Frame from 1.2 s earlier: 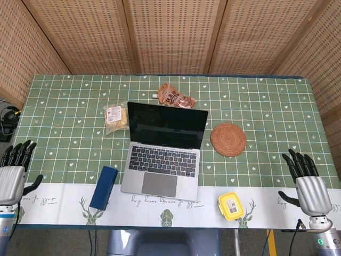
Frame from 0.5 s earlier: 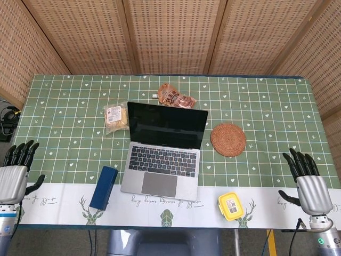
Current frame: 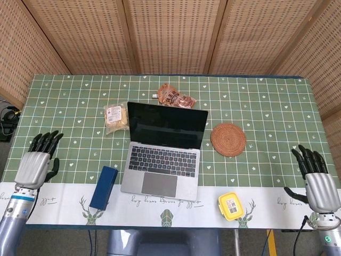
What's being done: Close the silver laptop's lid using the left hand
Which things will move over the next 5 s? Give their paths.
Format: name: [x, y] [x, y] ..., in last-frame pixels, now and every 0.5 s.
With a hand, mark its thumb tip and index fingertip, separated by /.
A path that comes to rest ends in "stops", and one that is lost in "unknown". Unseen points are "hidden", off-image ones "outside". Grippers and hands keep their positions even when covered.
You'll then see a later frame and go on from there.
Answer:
silver laptop: [164, 151] [164, 151] [164, 151] [164, 151] [164, 152] [164, 156] [163, 164] [162, 171] stops
left robot hand: [56, 159]/[62, 134] [97, 131]/[110, 110] [133, 118]/[150, 98] [151, 115]/[169, 98] [160, 115]/[173, 104] [162, 119]/[173, 115] [163, 133]/[173, 131] [156, 161]/[164, 158] [149, 178]/[158, 177] [147, 182]/[157, 180] [141, 172]/[150, 163]
right robot hand: [285, 188]/[293, 150] [293, 183]/[304, 145] [299, 180]/[313, 142] [305, 179]/[321, 141] [308, 179]/[326, 140] [308, 179]/[327, 141] [306, 180]/[323, 141] [304, 180]/[321, 142] [305, 181]/[322, 142] [306, 181]/[323, 142] [303, 182]/[319, 143]

